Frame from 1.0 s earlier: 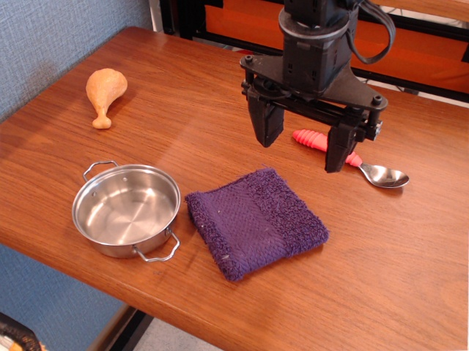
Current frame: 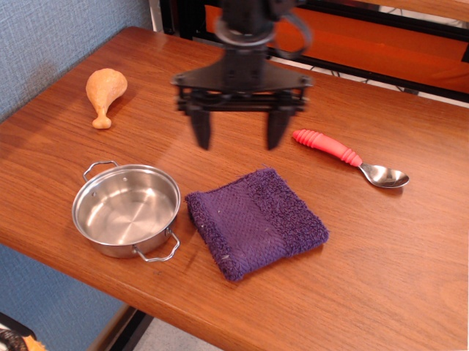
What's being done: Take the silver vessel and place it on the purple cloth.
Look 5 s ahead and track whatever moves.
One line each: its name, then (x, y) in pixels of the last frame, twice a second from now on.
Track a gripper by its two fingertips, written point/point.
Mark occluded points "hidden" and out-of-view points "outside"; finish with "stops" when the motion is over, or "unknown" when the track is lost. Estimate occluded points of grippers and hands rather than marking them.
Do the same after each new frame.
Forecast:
silver pot: (127, 211) (127, 211) (127, 211) (127, 211) (124, 213) (119, 214) (126, 191) (192, 182) (257, 192) (266, 198) (265, 199)
black robot gripper: (205, 149)/(271, 148) (175, 164)/(232, 146) (150, 173)/(202, 154) (146, 197)/(194, 175) (153, 211)/(188, 191) (163, 205)/(176, 198) (168, 180)/(181, 175) (236, 177)/(250, 173) (301, 192)/(316, 190) (309, 201)/(324, 200) (293, 194)/(328, 189)

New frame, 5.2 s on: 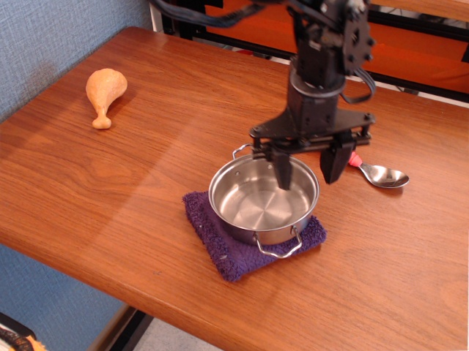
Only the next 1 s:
black robot gripper: (284, 189)/(330, 183) (242, 159)/(305, 160) (182, 127)/(238, 141)

